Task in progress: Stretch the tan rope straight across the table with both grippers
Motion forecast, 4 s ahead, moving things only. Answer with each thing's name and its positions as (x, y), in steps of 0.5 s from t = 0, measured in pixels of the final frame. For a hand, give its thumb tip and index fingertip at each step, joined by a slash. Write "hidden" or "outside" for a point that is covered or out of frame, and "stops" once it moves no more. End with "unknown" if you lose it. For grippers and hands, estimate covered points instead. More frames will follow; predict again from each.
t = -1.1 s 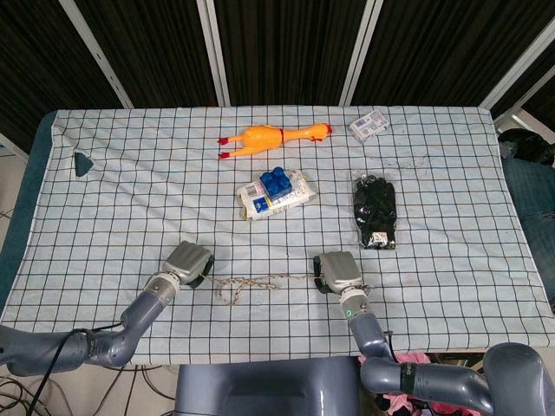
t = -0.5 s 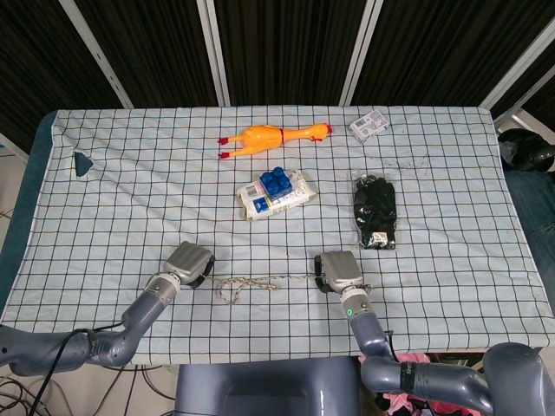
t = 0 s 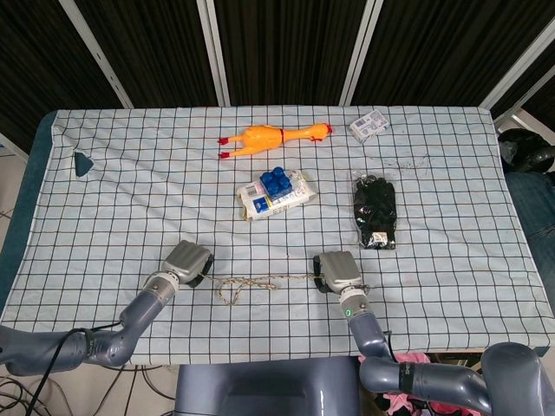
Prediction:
tan rope: (251, 283) (250, 276) (260, 239) (279, 230) (290, 234) (293, 240) (294, 246) stops
left robot hand: (200, 276)/(203, 272) (196, 269)/(199, 265) (172, 231)/(174, 227) (145, 220)/(147, 217) (136, 227)/(138, 223) (137, 239)/(143, 224) (140, 247)/(150, 206) (107, 258)/(109, 208) (58, 324)/(50, 265)
right robot hand: (317, 277)/(317, 273) (319, 276)/(319, 271) (356, 243)/(356, 238) (416, 228)/(417, 223) (441, 233)/(443, 229) (447, 245)/(451, 225) (452, 255)/(461, 199) (460, 272)/(475, 209) (463, 327)/(475, 265)

